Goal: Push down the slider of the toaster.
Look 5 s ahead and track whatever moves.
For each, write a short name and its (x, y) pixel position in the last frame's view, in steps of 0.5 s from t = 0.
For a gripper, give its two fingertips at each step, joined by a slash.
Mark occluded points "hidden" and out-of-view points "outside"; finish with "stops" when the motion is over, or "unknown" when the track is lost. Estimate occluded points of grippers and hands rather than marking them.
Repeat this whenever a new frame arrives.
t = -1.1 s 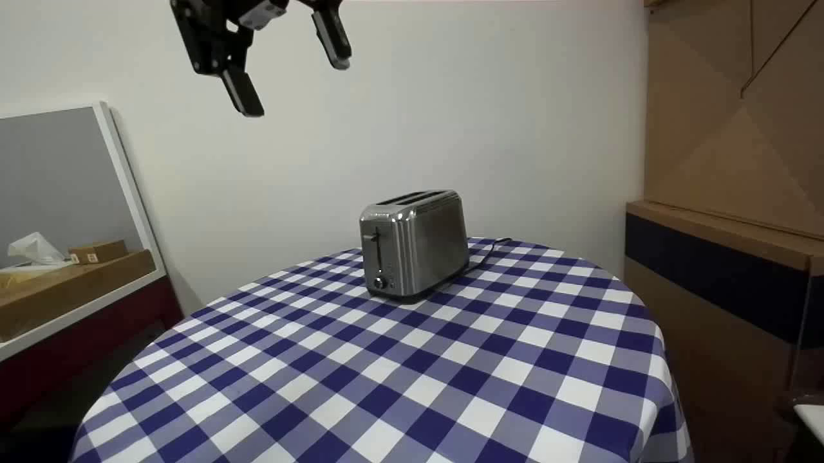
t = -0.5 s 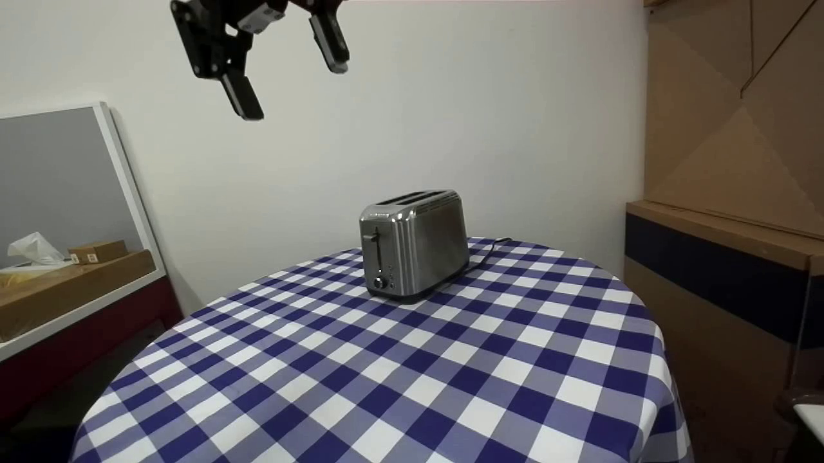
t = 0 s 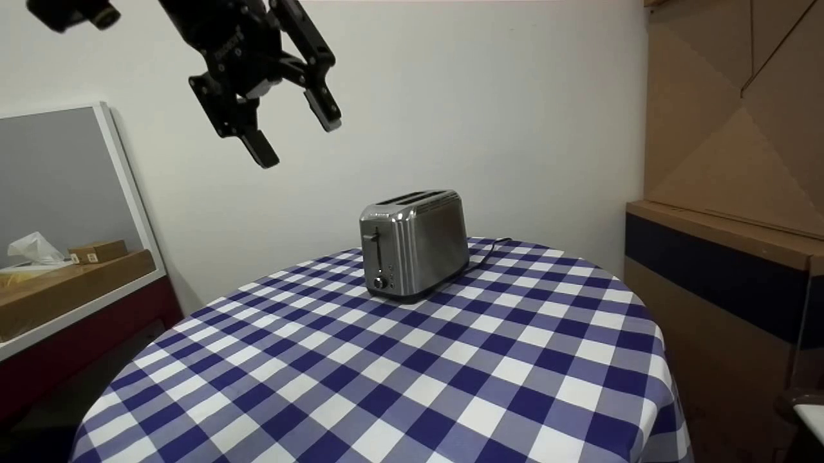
toaster slider lever: (369, 237) (369, 237) (369, 237) (369, 237) (369, 237) (369, 237) (369, 237) (371, 252) (373, 266) stops
gripper: (332, 133)/(275, 167) (342, 174)/(295, 194) (352, 169)/(311, 181) (363, 153)/(326, 162) (360, 155)/(339, 160) (359, 186)/(358, 186) (375, 221)/(374, 221) (382, 252)/(382, 253) (386, 271)/(386, 271) (386, 271)/(386, 271) (377, 277)/(376, 277)

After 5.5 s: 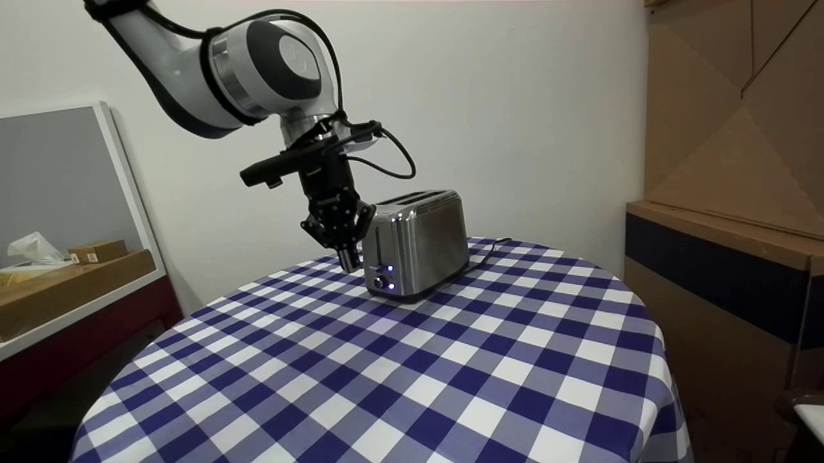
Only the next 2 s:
gripper: (354, 273)/(353, 273) (312, 290)/(312, 290) (282, 271)/(282, 271) (278, 260)/(261, 260) (278, 260)/(261, 260)

